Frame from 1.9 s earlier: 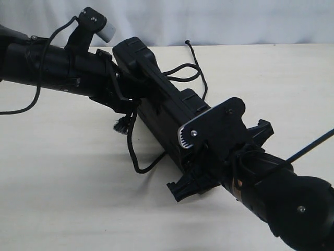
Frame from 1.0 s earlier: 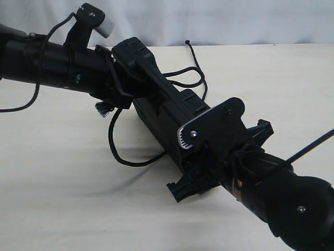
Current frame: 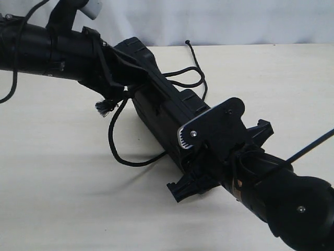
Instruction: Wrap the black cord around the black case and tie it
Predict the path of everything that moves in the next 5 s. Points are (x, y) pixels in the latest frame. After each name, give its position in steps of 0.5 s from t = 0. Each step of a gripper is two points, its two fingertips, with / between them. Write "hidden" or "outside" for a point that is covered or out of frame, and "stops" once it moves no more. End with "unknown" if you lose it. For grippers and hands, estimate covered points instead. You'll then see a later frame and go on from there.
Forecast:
black case: (167, 115) (167, 115) (167, 115) (164, 116) (156, 115) (144, 115) (132, 114) (123, 111) stops
black cord: (150, 105) (150, 105) (150, 105) (147, 105) (143, 107) (136, 106) (129, 105) (123, 102) stops
left gripper: (148, 73)/(143, 83) (141, 63)/(137, 73) (134, 54)/(131, 63) (125, 47)/(121, 61) (94, 45)/(92, 54) (77, 45)/(75, 53) (71, 46)/(69, 54) (92, 50)/(90, 60) (141, 60)/(135, 68) (148, 73)/(138, 82) (144, 79)/(136, 86)
right gripper: (184, 152)/(208, 128) (184, 152)/(208, 128) (184, 152)/(208, 128) (181, 152)/(205, 129) (176, 153)/(199, 129) (165, 152)/(187, 129) (153, 151)/(173, 128) (141, 146)/(160, 124) stops

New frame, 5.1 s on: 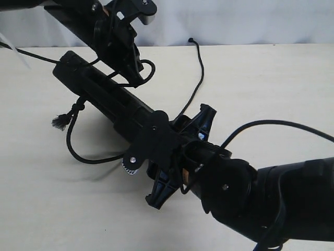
black case: (123, 111) (114, 116) (112, 115) (113, 113) (114, 127) stops
black cord: (122, 102) (122, 102) (124, 96) (129, 89) (131, 92) stops
left gripper: (144, 80)/(136, 86) (142, 77)/(134, 84) (135, 76)/(128, 82) (130, 77)/(123, 83) (129, 82)/(122, 87) stops
right gripper: (141, 146)/(160, 124) (137, 152)/(152, 130) (132, 153)/(143, 131) (124, 154)/(132, 133) (119, 174)/(130, 154) (132, 168)/(141, 150) (155, 142)/(159, 129) (177, 116)/(177, 107) (193, 79)/(192, 71) (188, 68)/(188, 60) (210, 70)/(221, 71)

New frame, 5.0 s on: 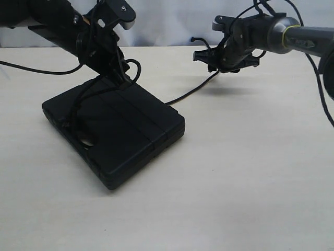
black cord: (131, 92) (131, 92) (132, 93) (132, 94) (136, 92) (140, 89) (143, 94) stops
left gripper: (131, 83)/(123, 89) (131, 83)/(123, 89) (131, 83)/(123, 89) (131, 83)/(123, 89) (131, 83)/(123, 89) (131, 83)/(123, 89) (123, 76)/(116, 82) (114, 72)/(108, 78) stops
right gripper: (210, 70)/(221, 71) (208, 77)/(218, 78) (212, 81)/(219, 82) (216, 85)/(221, 85) (218, 89)/(221, 86) (219, 93)/(219, 86) (218, 105)/(217, 97) (219, 79)/(230, 79) (233, 84)/(248, 84) (229, 82)/(239, 80) (228, 84)/(234, 82)

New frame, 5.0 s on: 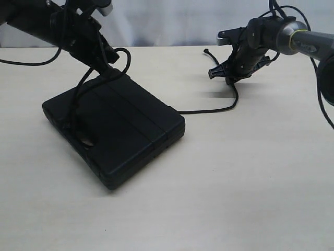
black cord: (144, 95) (144, 96) (146, 96) (143, 97) (138, 96) (137, 97) (135, 99) (133, 98) (129, 98) (124, 97) (119, 96)
left gripper: (114, 72)/(108, 77) (114, 72)/(108, 77) (114, 71)/(108, 76) (107, 66)/(101, 73) (105, 53)/(102, 60) (114, 49)/(111, 57) (119, 51)/(117, 59) (120, 52)/(118, 60) (123, 57)/(121, 65) (130, 58)/(127, 67) (133, 59)/(129, 67)
right gripper: (228, 84)/(234, 82) (227, 85)/(232, 83) (230, 85)/(233, 80) (220, 96)/(219, 90) (206, 95)/(205, 89) (202, 98)/(201, 90) (191, 103)/(190, 96) (185, 99)/(184, 92) (174, 93)/(173, 86) (158, 91)/(158, 84) (147, 83)/(146, 76)

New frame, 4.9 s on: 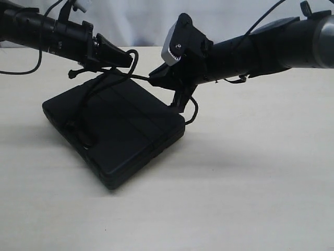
black cord: (120, 96) (114, 96) (110, 95) (112, 97) (112, 96) (111, 95) (110, 94) (109, 95) (113, 97) (113, 93) (112, 91)
left gripper: (133, 59)/(129, 67) (133, 60)/(129, 69) (126, 58)/(122, 68) (114, 64)/(110, 72) (104, 56)/(99, 64) (92, 62)/(87, 70) (81, 68)/(75, 76) (70, 68)/(64, 76) (68, 69)/(62, 76) (74, 55)/(68, 63) (73, 53)/(67, 61)
right gripper: (150, 83)/(149, 76) (135, 83)/(134, 76) (129, 83)/(128, 76) (129, 83)/(128, 76) (129, 82)/(128, 76) (129, 81)/(128, 74) (128, 80)/(127, 73) (128, 79)/(127, 72) (152, 74)/(148, 67) (118, 85)/(127, 72) (109, 75)/(119, 63)

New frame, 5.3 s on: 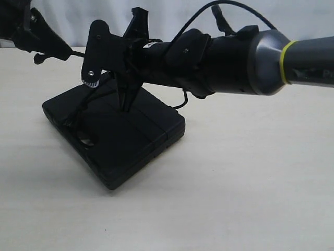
black case: (114, 127) (114, 127) (114, 127) (114, 127) (115, 129) (116, 131) (123, 131) (127, 131) stops
black cord: (112, 89) (114, 86) (120, 89) (126, 92) (133, 93) (140, 94) (152, 90) (160, 87) (161, 87) stops
left gripper: (72, 52)/(67, 60) (76, 48)/(71, 55) (54, 22)/(50, 30) (37, 2)/(32, 10) (38, 5)/(33, 15) (39, 9)/(34, 20) stops
right gripper: (104, 70)/(114, 58) (102, 67)/(108, 62) (119, 48)/(125, 44) (133, 32)/(138, 30) outside outside outside outside outside outside outside

